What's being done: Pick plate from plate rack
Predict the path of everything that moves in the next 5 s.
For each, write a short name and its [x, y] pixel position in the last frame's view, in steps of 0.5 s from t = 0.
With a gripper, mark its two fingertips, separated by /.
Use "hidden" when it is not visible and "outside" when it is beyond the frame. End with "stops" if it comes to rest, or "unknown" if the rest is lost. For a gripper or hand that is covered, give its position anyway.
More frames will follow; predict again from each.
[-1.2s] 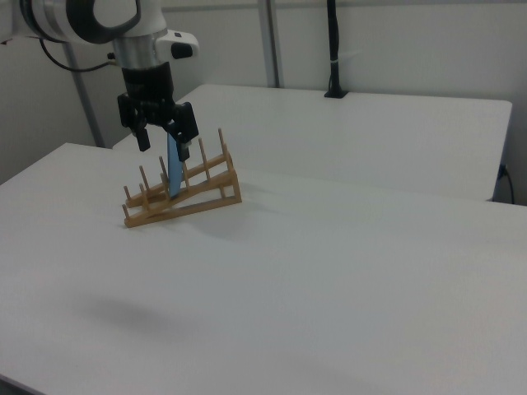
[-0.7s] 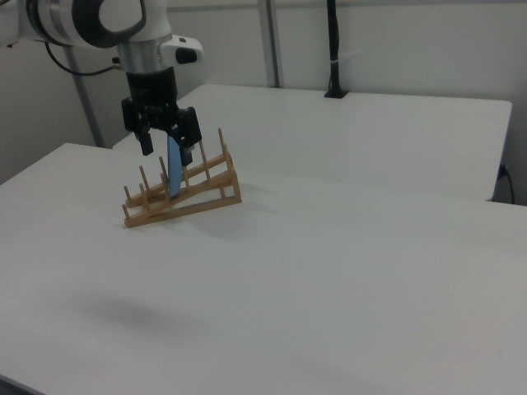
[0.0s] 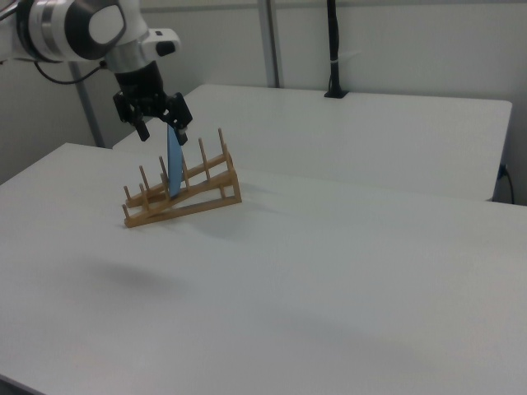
blue plate: [175, 159] [175, 159] [175, 159] [175, 159] [175, 159] [175, 159] [172, 145] [170, 132] [167, 129] [165, 126] [159, 172]
gripper: [184, 144]/[149, 140] [169, 130]/[142, 133] [162, 128]/[145, 136] [170, 135]/[156, 142] [174, 140]/[163, 145] [174, 140]/[168, 143] [175, 134]/[174, 135] [173, 111]/[173, 111] [182, 110]/[181, 110] [184, 119]/[183, 119] [194, 171]/[192, 171]

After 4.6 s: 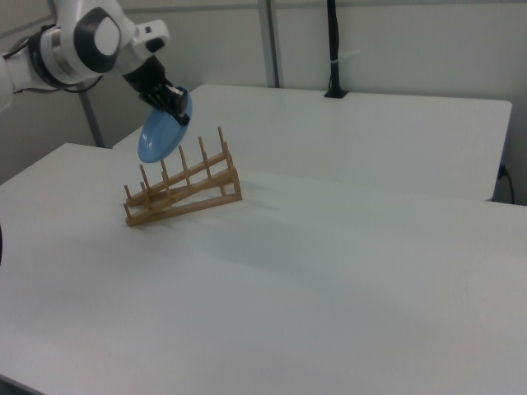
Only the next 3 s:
blue plate: [165, 126] [158, 181] [151, 237] [148, 263] [149, 273] [149, 280] [149, 281]
gripper: [187, 122]/[186, 122] [194, 182]/[192, 182] [194, 229]/[192, 229] [196, 261]/[193, 261] [198, 270]/[191, 269] [216, 228]/[178, 227] [204, 178]/[168, 173]

